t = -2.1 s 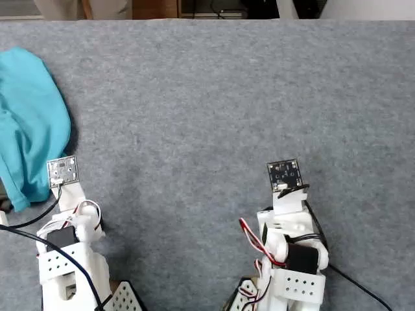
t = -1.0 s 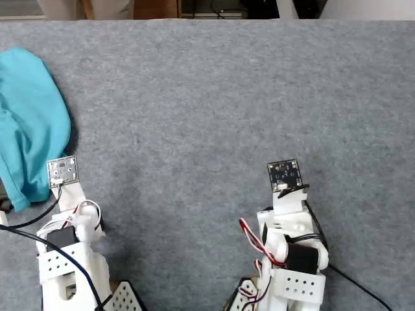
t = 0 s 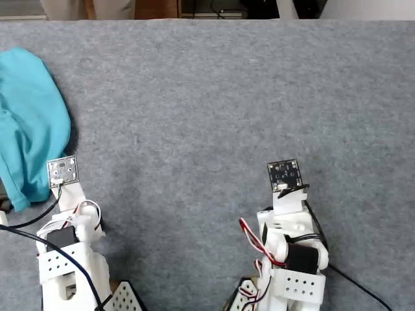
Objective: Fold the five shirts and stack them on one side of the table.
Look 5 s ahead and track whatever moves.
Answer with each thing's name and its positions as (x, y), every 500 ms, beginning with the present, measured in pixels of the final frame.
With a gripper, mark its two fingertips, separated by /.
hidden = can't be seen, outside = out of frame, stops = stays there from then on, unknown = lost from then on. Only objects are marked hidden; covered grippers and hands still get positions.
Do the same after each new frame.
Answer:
left gripper: (93, 225)/(97, 224) (93, 225)/(97, 224) (93, 225)/(97, 224) (93, 225)/(97, 224) (93, 225)/(97, 224) (87, 220)/(92, 219) (67, 201)/(72, 200) outside outside outside outside
right gripper: (268, 222)/(272, 220) (268, 222)/(272, 220) (268, 222)/(272, 220) (268, 222)/(272, 220) (268, 222)/(272, 220) (271, 213)/(275, 211) (283, 179)/(287, 176) (264, 155)/(269, 151) (245, 130)/(251, 125) (201, 135)/(206, 130) (174, 153)/(178, 149)

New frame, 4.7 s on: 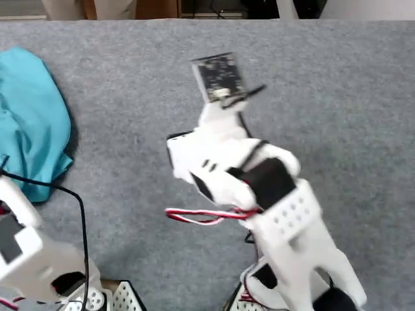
teal T-shirt: (16, 126) (17, 126) (17, 126) (17, 126) (20, 125) (27, 124) (33, 123) (81, 137) (147, 161) (164, 178) (164, 178)
left gripper: outside outside outside outside outside outside (57, 73)/(62, 71) (120, 107)/(125, 107) (204, 154)/(216, 157) (154, 141)/(187, 142) (46, 145)/(77, 136)
right gripper: (177, 145)/(182, 141) (171, 157)/(176, 154) (173, 158)/(177, 155) (174, 159)/(179, 156) (186, 155)/(191, 152) (213, 143)/(219, 140) (241, 131)/(246, 129) (295, 143)/(301, 141) (353, 174)/(359, 171) (335, 194)/(346, 184) (261, 167)/(275, 147)

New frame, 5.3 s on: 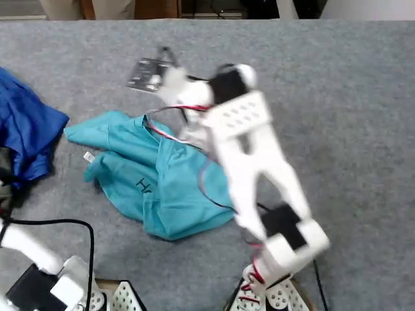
teal T-shirt: (164, 178) (164, 178) (169, 172) (186, 169) (206, 167) (226, 166) (230, 165) stops
left gripper: (1, 187)/(21, 181) (1, 186)/(19, 181) (21, 196)/(43, 188) (56, 178)/(80, 168) (93, 153)/(119, 143) (131, 128)/(158, 117) (139, 127)/(160, 119) (141, 132)/(154, 128) (143, 137)/(147, 137) stops
right gripper: (189, 146)/(196, 123) (152, 143)/(158, 131) (177, 128)/(181, 123) (223, 130)/(226, 126) (271, 136)/(274, 132) (319, 143)/(322, 138) (307, 136)/(312, 129) (280, 125)/(288, 116) (252, 114)/(264, 104) (239, 118)/(248, 108) (234, 119)/(240, 112)

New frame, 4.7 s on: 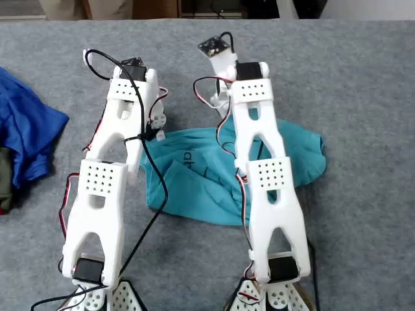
teal T-shirt: (230, 166) (230, 166) (230, 166) (230, 166) (230, 161) (233, 109) (230, 129) (225, 171) (221, 157) (219, 137) (219, 136)
left gripper: (143, 140)/(147, 139) (143, 140)/(147, 140) (143, 141)/(147, 140) (143, 141)/(147, 140) (142, 113)/(146, 111) (128, 69)/(133, 67) (85, 91)/(91, 89) (35, 129)/(42, 127) (58, 96)/(65, 96) (105, 62)/(112, 63) (119, 70)/(124, 70)
right gripper: (233, 120)/(242, 110) (234, 119)/(239, 113) (235, 119)/(239, 115) (241, 113)/(245, 110) (260, 96)/(265, 93) (313, 27)/(318, 24) (355, 57)/(360, 53) (393, 114)/(399, 108) (377, 65)/(382, 61) (319, 27)/(324, 23) (303, 36)/(309, 32)

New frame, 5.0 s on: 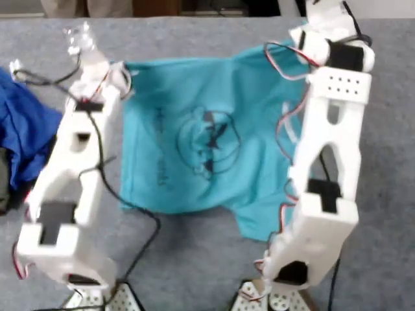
teal T-shirt: (219, 136) (218, 128) (217, 145) (219, 159) (222, 167) (225, 174) (228, 179) (230, 185) (231, 185) (231, 185) (231, 181)
left gripper: (119, 70)/(124, 70) (127, 53)/(133, 52) (122, 80)/(127, 80) (123, 111)/(128, 110) (125, 136)/(130, 136) (126, 156)/(134, 156) (128, 170)/(144, 170) (130, 185)/(154, 185) (140, 158)/(178, 154) (143, 151)/(158, 149) (142, 143)/(148, 141)
right gripper: (303, 36)/(309, 32) (298, 21)/(303, 18) (299, 65)/(303, 61) (315, 95)/(319, 92) (313, 134)/(317, 130) (308, 167)/(312, 162) (309, 187)/(314, 180) (310, 207)/(316, 198) (316, 192)/(326, 170) (297, 159)/(307, 142) (292, 143)/(299, 131)

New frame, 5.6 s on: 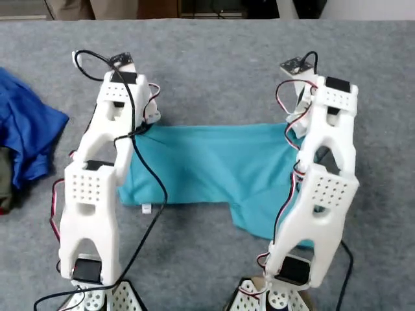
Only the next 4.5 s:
teal T-shirt: (230, 174) (231, 168) (231, 168) (231, 168) (230, 167) (227, 163) stops
left gripper: (139, 132)/(143, 131) (130, 123)/(134, 122) (119, 109)/(128, 106) (129, 141)/(138, 141) (133, 159)/(141, 160) (129, 153)/(135, 154) (118, 136)/(126, 137) (132, 132)/(141, 135) (94, 175)/(103, 174) (65, 199)/(74, 195)
right gripper: (295, 135)/(299, 131) (303, 133)/(307, 129) (310, 119)/(318, 111) (320, 128)/(328, 120) (318, 138)/(325, 132) (306, 145)/(311, 141) (310, 133)/(316, 127) (327, 115)/(333, 108) (300, 178)/(304, 168) (267, 227)/(270, 213)

